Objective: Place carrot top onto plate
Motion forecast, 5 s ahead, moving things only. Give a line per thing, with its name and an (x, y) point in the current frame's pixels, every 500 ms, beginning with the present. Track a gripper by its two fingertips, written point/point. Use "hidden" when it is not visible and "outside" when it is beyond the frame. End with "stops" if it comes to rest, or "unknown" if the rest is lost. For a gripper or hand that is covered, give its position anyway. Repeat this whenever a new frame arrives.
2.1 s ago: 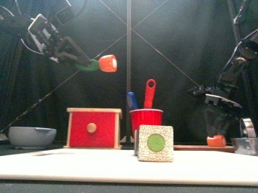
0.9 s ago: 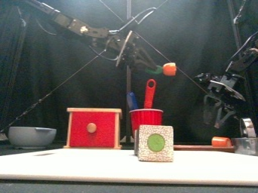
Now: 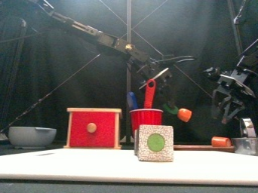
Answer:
toy carrot top with green leaves: (178, 113) (168, 131) (163, 143) (163, 143) (163, 143) (163, 143) (163, 143) (148, 143) (144, 143) stops
left gripper: (174, 108)/(172, 107) (176, 110)/(166, 110) (176, 99)/(167, 100) (162, 83)/(155, 85) (145, 77)/(140, 80) (131, 76)/(128, 81) (124, 74)/(120, 80) (122, 74)/(119, 80) (121, 75)/(118, 81) (119, 76)/(116, 83) (118, 77)/(114, 84)
right gripper: (214, 118)/(224, 123) (215, 120)/(225, 124) (215, 120)/(226, 124) (203, 111)/(210, 118) (180, 109)/(184, 117) (168, 127)/(173, 132) (164, 135)/(169, 139) (163, 136)/(166, 140) (161, 129)/(164, 134) (158, 119)/(162, 125) (156, 110)/(160, 117)

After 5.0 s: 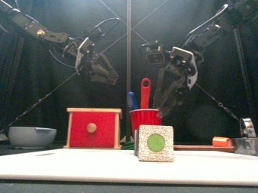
toy carrot top with green leaves: (142, 143) (142, 143) (142, 143) (142, 143) (143, 144) (145, 140) (148, 133) (165, 130) (178, 130) stops
left gripper: (118, 77)/(114, 84) (117, 78)/(113, 84) (110, 75)/(107, 82) (102, 72)/(99, 79) (99, 72)/(96, 79) stops
right gripper: (156, 110)/(160, 117) (147, 123)/(149, 128) (141, 138)/(143, 142) (137, 145)/(140, 149) (137, 147)/(139, 149) (139, 137)/(140, 139) (142, 120)/(143, 121) (161, 107)/(163, 110) (184, 108)/(189, 113) (179, 105)/(183, 111) (178, 101)/(181, 105)

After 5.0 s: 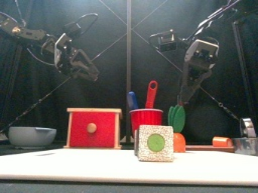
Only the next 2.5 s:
toy carrot top with green leaves: (177, 130) (177, 130) (177, 130) (180, 126) (188, 120) (190, 123)
right gripper: (178, 101)/(181, 105) (173, 103)/(175, 106) (175, 117)/(178, 121) (179, 118)/(181, 120) (186, 113)/(188, 115) (189, 117)/(191, 118)

